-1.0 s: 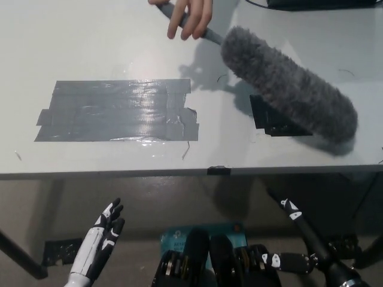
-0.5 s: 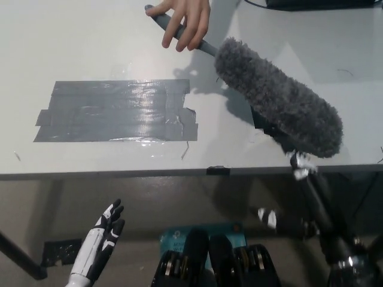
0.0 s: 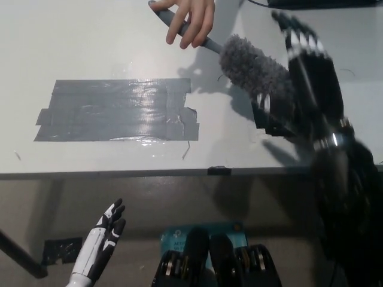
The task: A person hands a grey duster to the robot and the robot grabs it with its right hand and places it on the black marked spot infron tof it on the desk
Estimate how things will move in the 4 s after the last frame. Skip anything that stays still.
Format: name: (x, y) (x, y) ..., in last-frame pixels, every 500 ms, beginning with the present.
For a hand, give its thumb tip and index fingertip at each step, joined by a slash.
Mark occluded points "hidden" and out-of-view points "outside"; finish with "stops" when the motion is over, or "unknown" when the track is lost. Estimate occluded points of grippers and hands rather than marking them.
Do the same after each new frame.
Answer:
grey fluffy duster: (264, 83) (261, 79) (255, 82) (263, 78) (284, 65) (300, 92) (299, 109) (290, 112) (290, 112)
left robot hand: (123, 219)/(120, 199) (124, 216)/(121, 196) (128, 214)/(124, 193) stops
right robot hand: (251, 98)/(274, 13) (241, 88)/(261, 13) (239, 106)/(246, 39) (252, 97)/(256, 47) (276, 83)/(275, 29) (286, 105)/(283, 52) (281, 123)/(277, 80) (263, 116)/(274, 69) (274, 44)/(292, 2)
human hand: (151, 6)/(169, 42) (144, 5)/(164, 41) (138, 3)/(159, 38) (140, 6)/(161, 39) outside outside outside outside outside

